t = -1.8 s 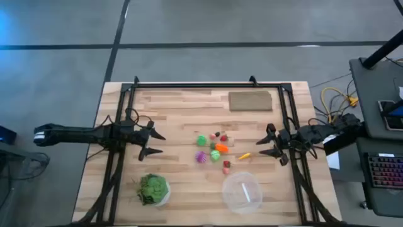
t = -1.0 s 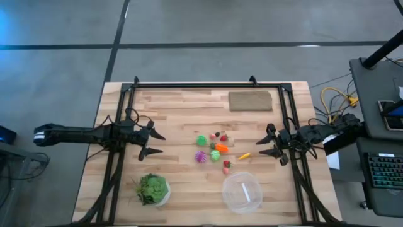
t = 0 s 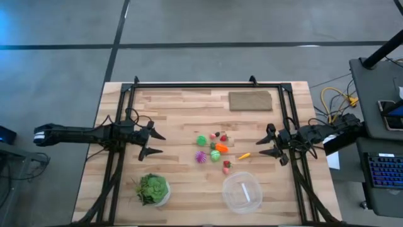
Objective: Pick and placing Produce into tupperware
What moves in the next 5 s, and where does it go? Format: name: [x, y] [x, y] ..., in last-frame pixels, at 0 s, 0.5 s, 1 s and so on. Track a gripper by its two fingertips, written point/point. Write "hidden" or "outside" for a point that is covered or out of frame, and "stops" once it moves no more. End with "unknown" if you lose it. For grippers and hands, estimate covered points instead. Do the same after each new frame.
robot's right gripper: [259, 152]/[256, 144] [262, 124]/[259, 124] [286, 101]/[282, 99] [267, 109]/[273, 105] [263, 140]/[263, 132] [251, 162]/[248, 155] [245, 161]/[244, 154] [247, 160]/[246, 153] [246, 157]/[245, 153] [243, 153]/[243, 153] [243, 163]/[243, 162]

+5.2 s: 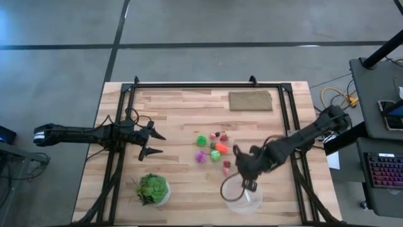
robot's right gripper: [245, 174]/[245, 173] [239, 183]/[240, 181] [233, 167]/[237, 159] [228, 162]/[234, 157] [229, 170]/[236, 166] [219, 174]/[227, 171] [217, 172]/[225, 168] [220, 173]/[228, 169] stops

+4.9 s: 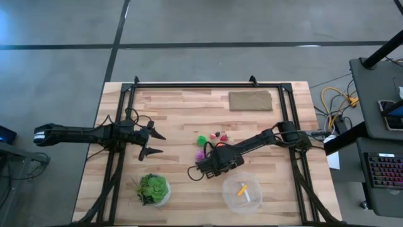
robot's right gripper: [221, 171]/[227, 168] [222, 171]/[225, 169] [218, 170]/[222, 168] [237, 183]/[242, 181] [236, 189]/[241, 187] [236, 183]/[243, 180] [233, 175]/[244, 170] [223, 164]/[232, 158] [223, 164]/[231, 158] [224, 162]/[229, 158] [226, 162]/[230, 158]

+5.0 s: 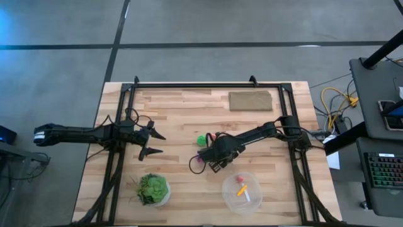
robot's right gripper: [226, 162]/[230, 158] [226, 165]/[230, 162] [243, 184]/[248, 181] [241, 185]/[246, 181] [237, 182]/[245, 175] [220, 165]/[224, 154] [218, 161]/[218, 150] [217, 163]/[217, 153] [214, 163]/[215, 153] [212, 163]/[212, 154] [216, 162]/[217, 153]

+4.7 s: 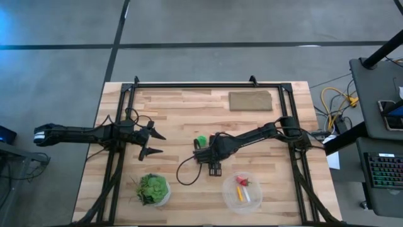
robot's right gripper: [212, 162]/[213, 154] [218, 166]/[219, 156] [235, 187]/[237, 177] [233, 190]/[238, 182] [230, 192]/[235, 179] [211, 167]/[217, 156] [197, 163]/[205, 155] [193, 161]/[203, 154] stops

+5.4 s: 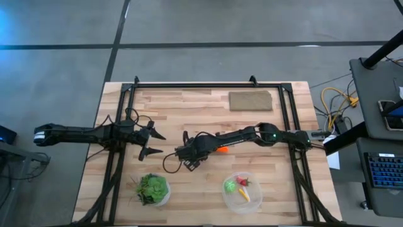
yellow toy corn: [244, 195] [244, 195] [244, 195] hidden [231, 198] stops
robot's right gripper: [197, 159]/[204, 153] [197, 161]/[204, 154] [217, 169]/[225, 160] [244, 200]/[253, 193] [249, 197]/[260, 189] [228, 168]/[235, 156] [224, 153]/[228, 143] [220, 146]/[227, 137] [221, 148]/[224, 140] [221, 155]/[223, 146] [218, 156]/[220, 148]

